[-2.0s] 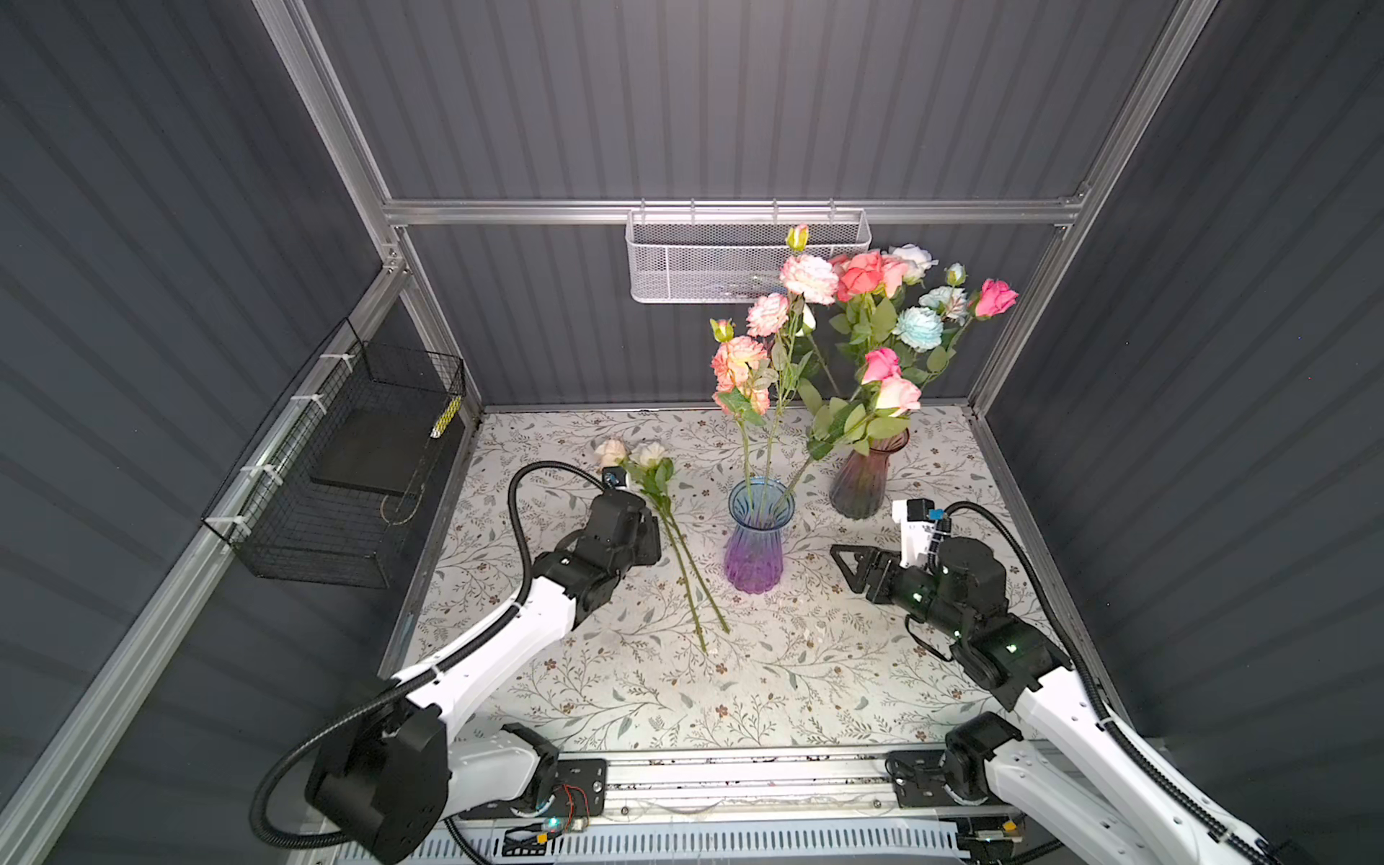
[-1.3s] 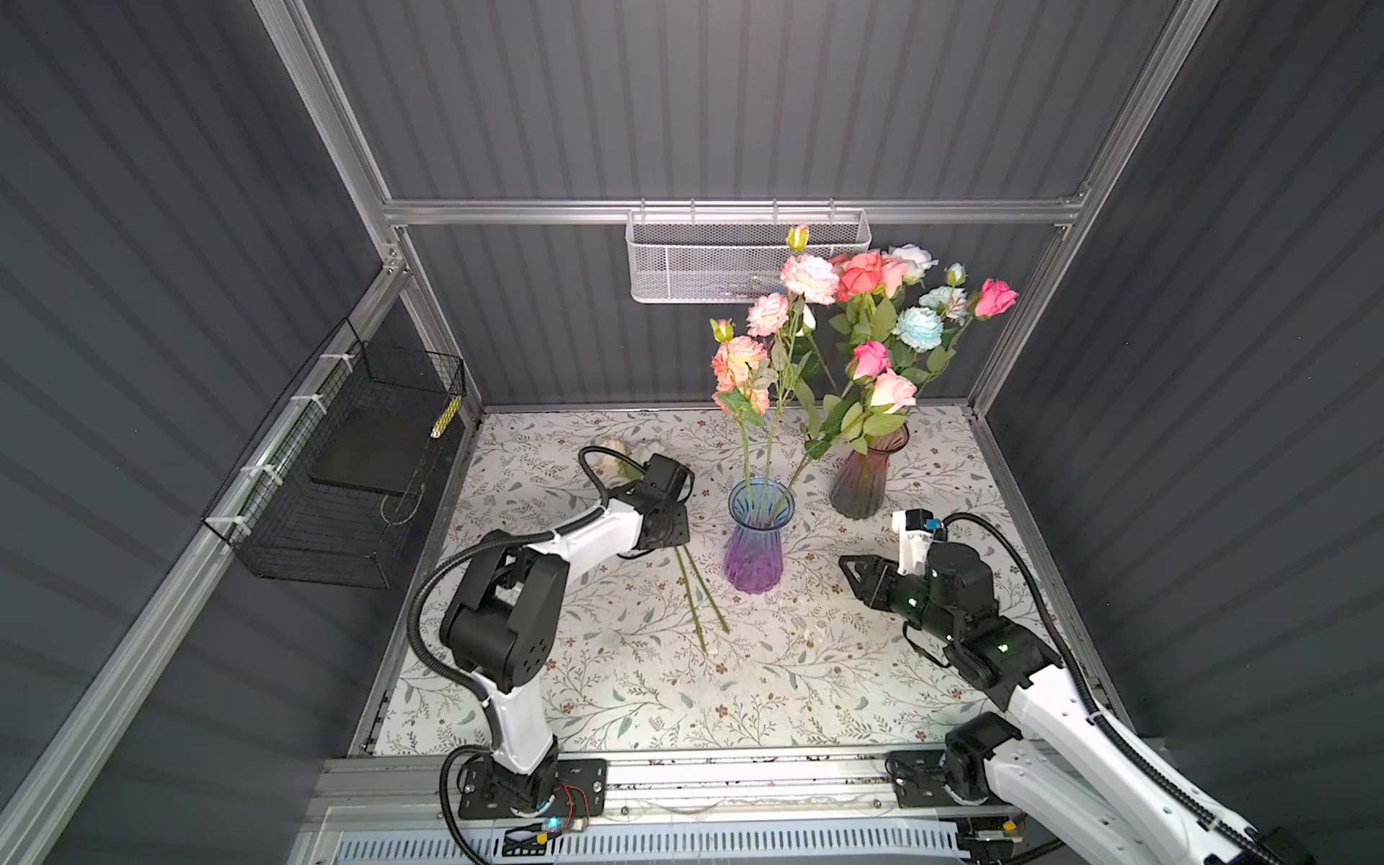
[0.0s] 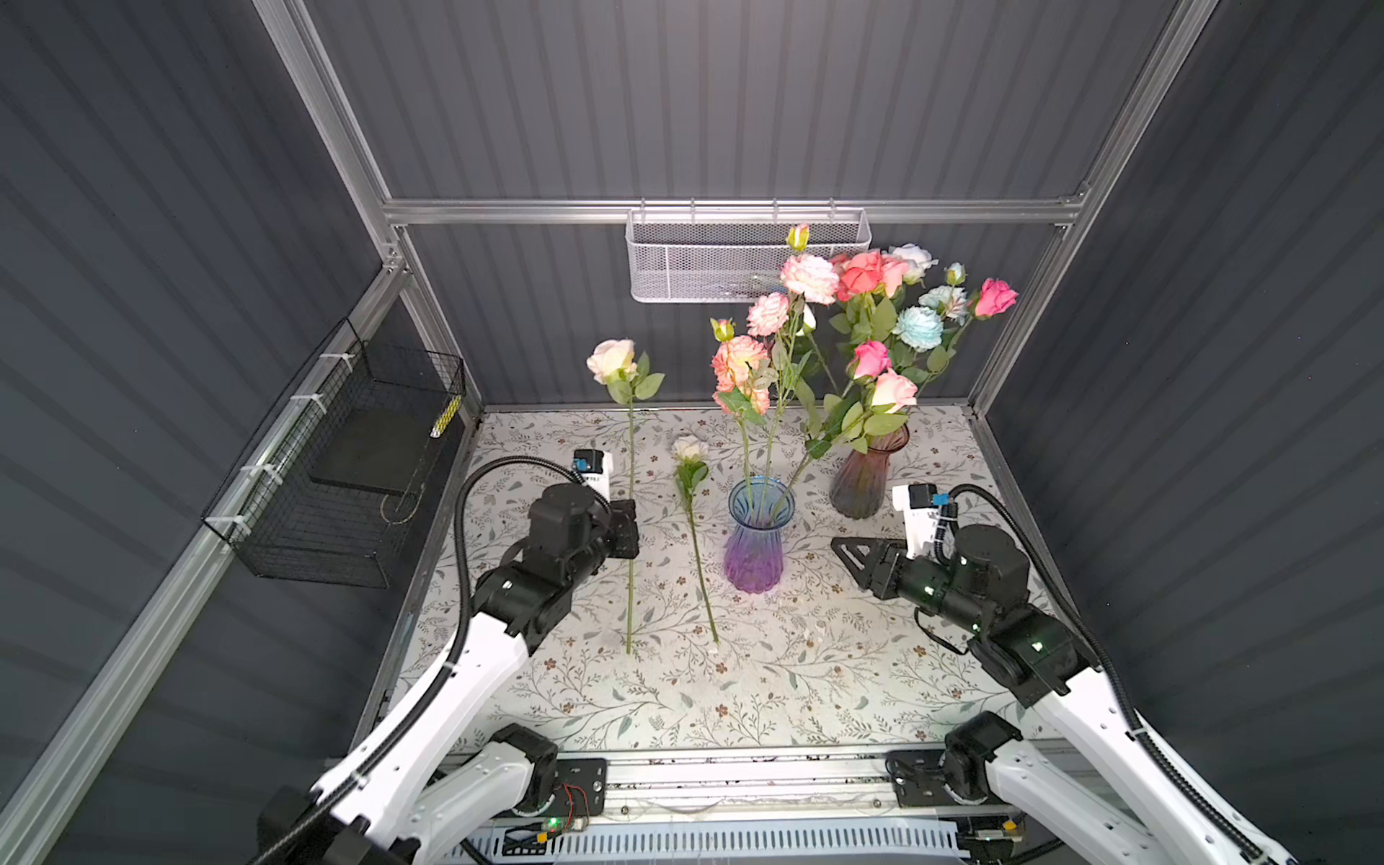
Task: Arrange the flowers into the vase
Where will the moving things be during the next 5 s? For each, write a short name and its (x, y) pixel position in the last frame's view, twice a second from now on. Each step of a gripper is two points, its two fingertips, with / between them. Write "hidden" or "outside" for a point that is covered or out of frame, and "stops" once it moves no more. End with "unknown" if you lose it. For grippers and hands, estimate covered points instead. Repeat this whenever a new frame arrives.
cream-pink rose: (627, 471) (721, 430) (734, 411) (730, 405) (720, 399) (721, 384) (777, 328) (836, 309) (780, 390) (750, 426) (750, 426)
robot's left gripper: (632, 505)/(634, 505) (695, 492)/(697, 493) (709, 489)/(711, 491) (699, 475)/(701, 477) (704, 474)/(706, 475) (685, 469)/(710, 485) (592, 491)/(649, 513) (588, 503)/(644, 521) (597, 511)/(651, 527) stops
robot's right gripper: (832, 543)/(846, 543) (776, 506)/(793, 493) (726, 449)/(744, 438) (725, 454)/(739, 444) (702, 436)/(714, 429) (693, 433)/(696, 432) (756, 383)/(759, 381) (800, 362)/(804, 361) (771, 436)/(777, 434) (766, 452)/(781, 447) (797, 476)/(817, 466)

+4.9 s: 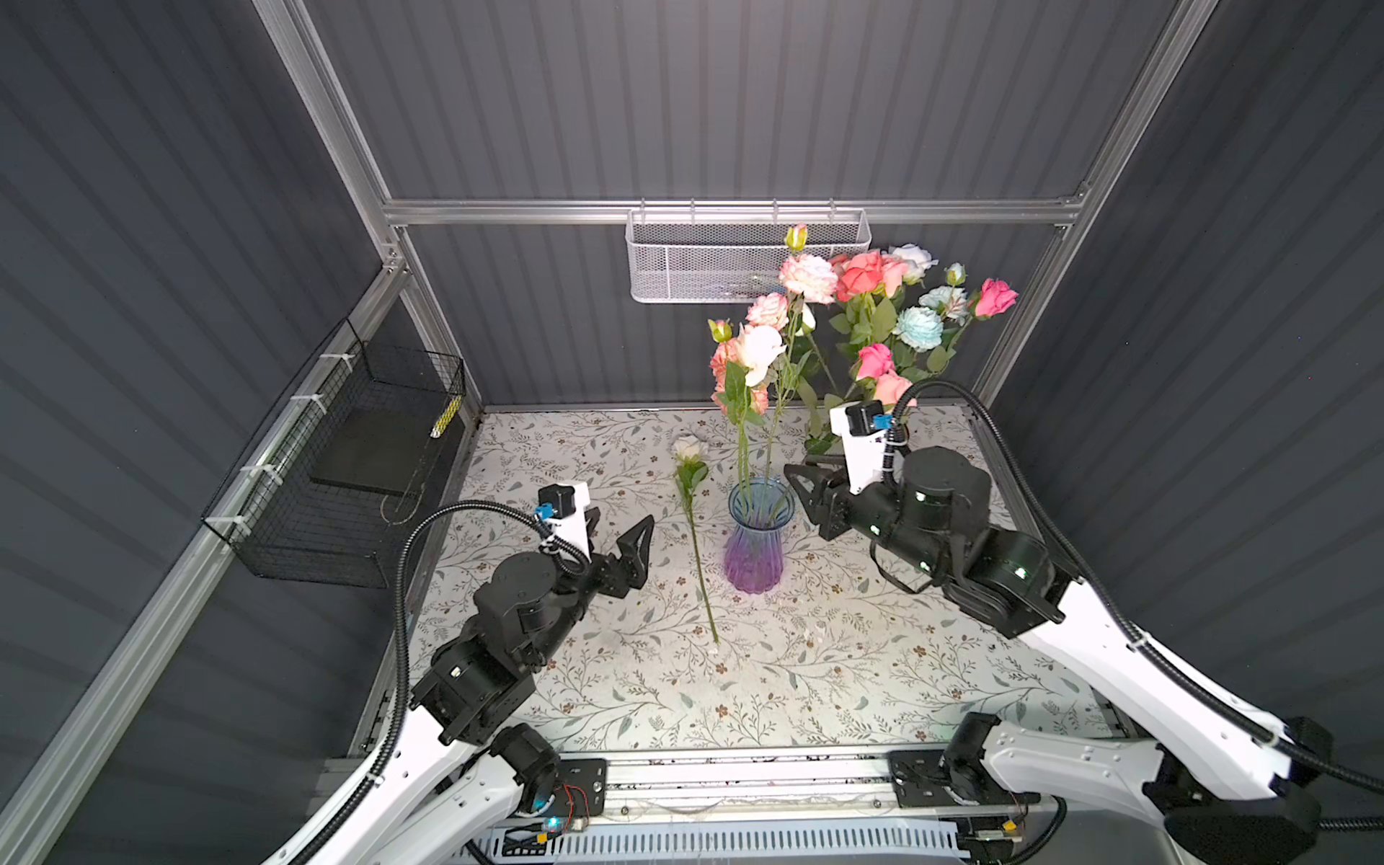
pale blue-white rose: (694, 525) (694, 525) (694, 525) (693, 526) (690, 528) (685, 530) (685, 530) (685, 530) (685, 530) (685, 530) (678, 480)
robot's left gripper: (604, 512)/(654, 520) (642, 508)/(683, 510) (674, 525)/(700, 526) (686, 514)/(707, 516) (685, 519)/(689, 520) (681, 521)/(682, 521) (666, 541)/(686, 544) (670, 609)/(697, 611) (682, 635)/(708, 638) (678, 641)/(691, 642) (685, 635)/(687, 635)
robot's right gripper: (785, 469)/(806, 460) (835, 539)/(857, 531) (871, 566)/(896, 565) (884, 573)/(908, 575) (884, 573)/(908, 575) (884, 573)/(909, 575) (879, 573)/(905, 575) (863, 568)/(891, 569) stops

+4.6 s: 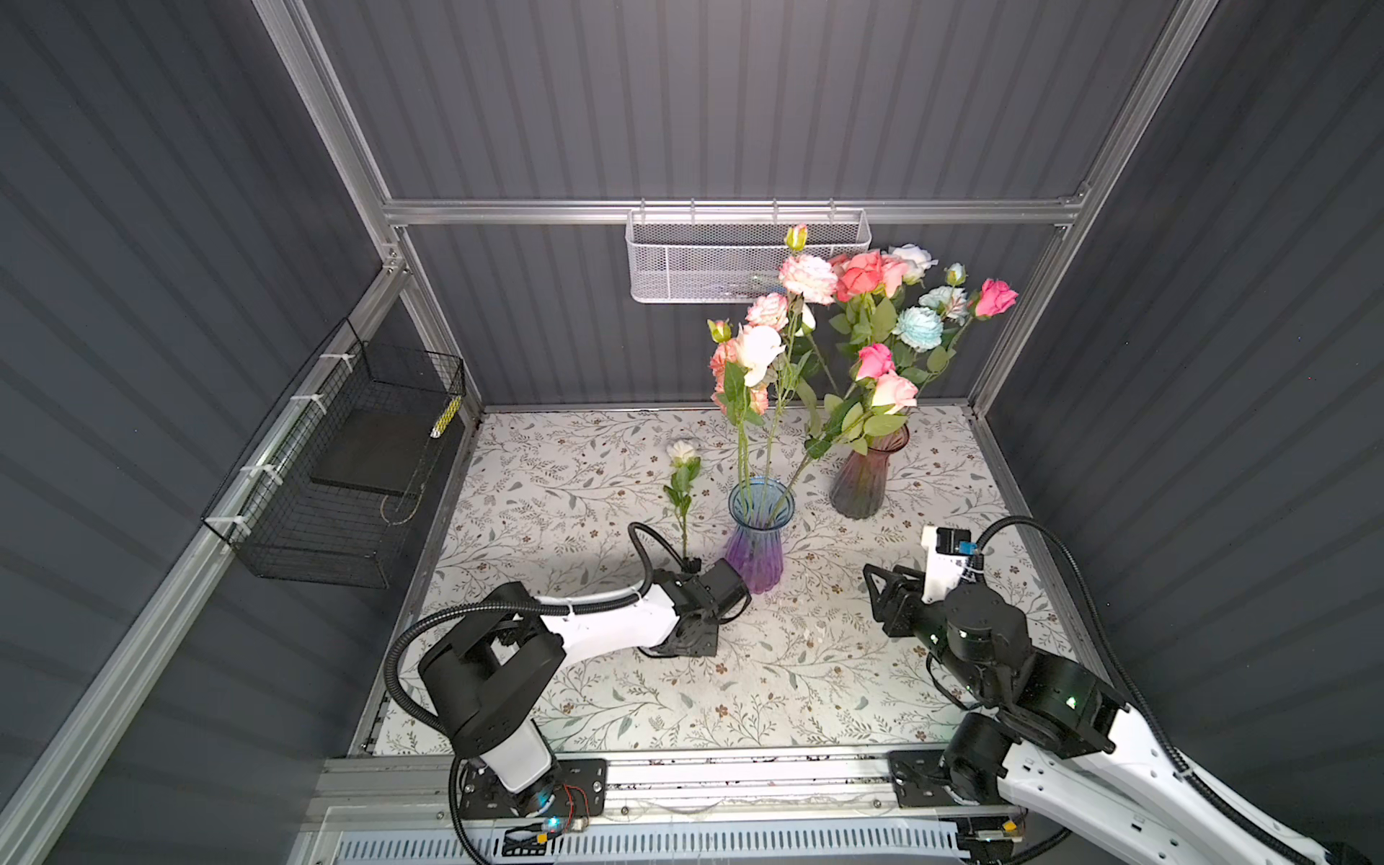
pale blue-white rose: (685, 530) (676, 467) (667, 404) (657, 342) (755, 331) (814, 324) (817, 325) (817, 326) (807, 329) (785, 350) (762, 418)
robot's left gripper: (682, 639)/(690, 639) (678, 637)/(681, 637) (635, 595)/(638, 595) (652, 534)/(655, 534) (718, 518)/(720, 520) (752, 535)/(754, 538) (755, 538)/(757, 540) (756, 538)/(758, 540) (707, 517)/(753, 551) (626, 529)/(679, 553) (627, 533)/(681, 556)
robot's right gripper: (865, 567)/(893, 568) (866, 563)/(895, 564) (844, 544)/(872, 542) (812, 508)/(839, 499) (797, 462)/(824, 446) (754, 422)/(783, 407) (785, 383)/(803, 377) (789, 380)/(792, 379) (794, 375)/(797, 374) (775, 385)/(778, 384) (763, 427)/(773, 424)

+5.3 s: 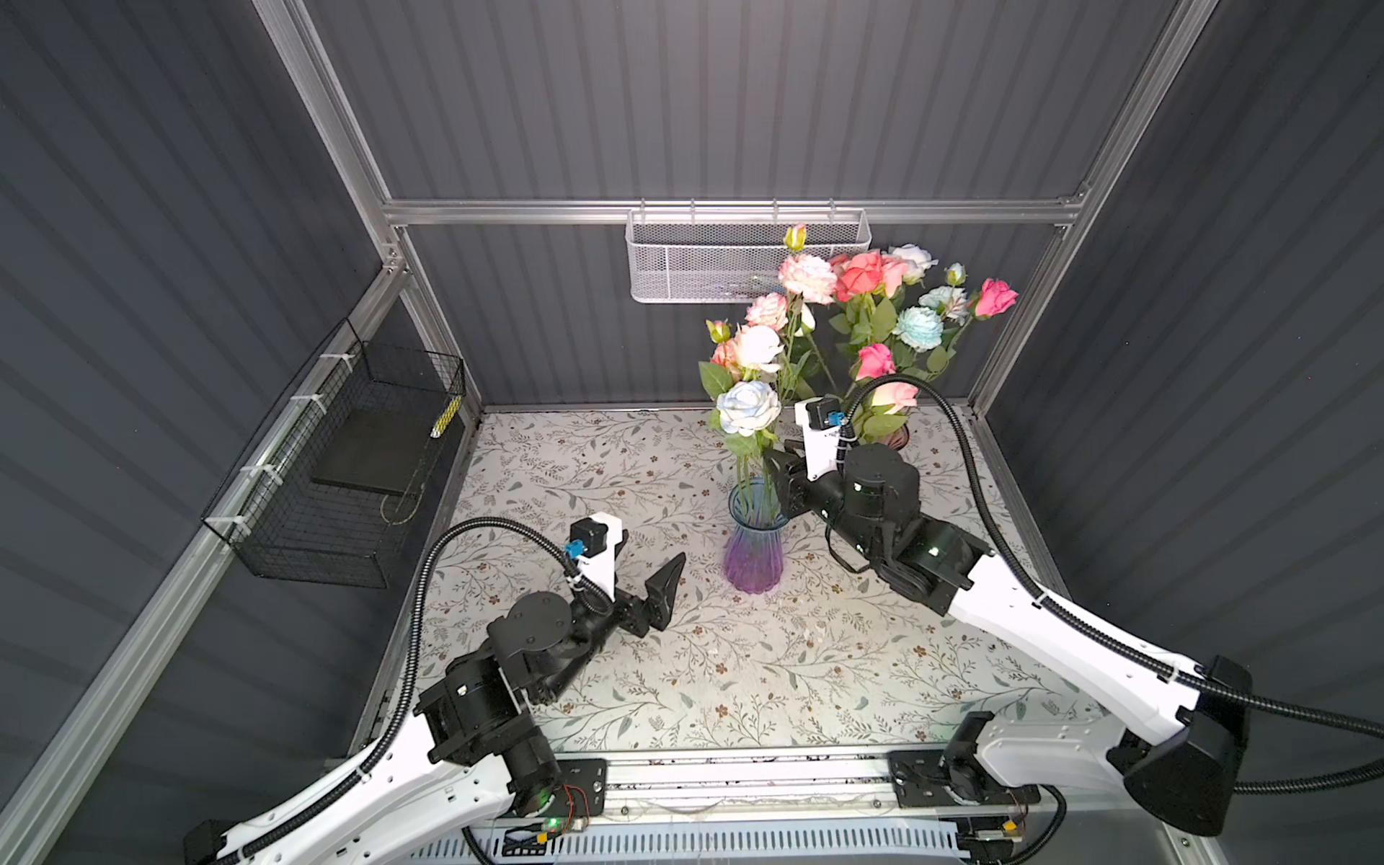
pale blue-white rose: (748, 458) (744, 463) (731, 467) (717, 471) stops
robot's left gripper: (633, 535)/(686, 557) (636, 535)/(690, 558) (622, 511)/(687, 536) (561, 508)/(634, 517) (573, 543)/(639, 545) (557, 545)/(619, 549) (502, 557)/(559, 546) (502, 531)/(557, 520) (537, 517)/(587, 514) stops
robot's right gripper: (764, 451)/(784, 444) (769, 459)/(794, 448) (820, 452)/(853, 440) (903, 499)/(971, 495) (842, 524)/(907, 517) (857, 522)/(920, 512) (891, 524)/(953, 522) (896, 528)/(953, 529) (909, 520)/(966, 529) (914, 505)/(969, 516) (914, 506)/(968, 517)

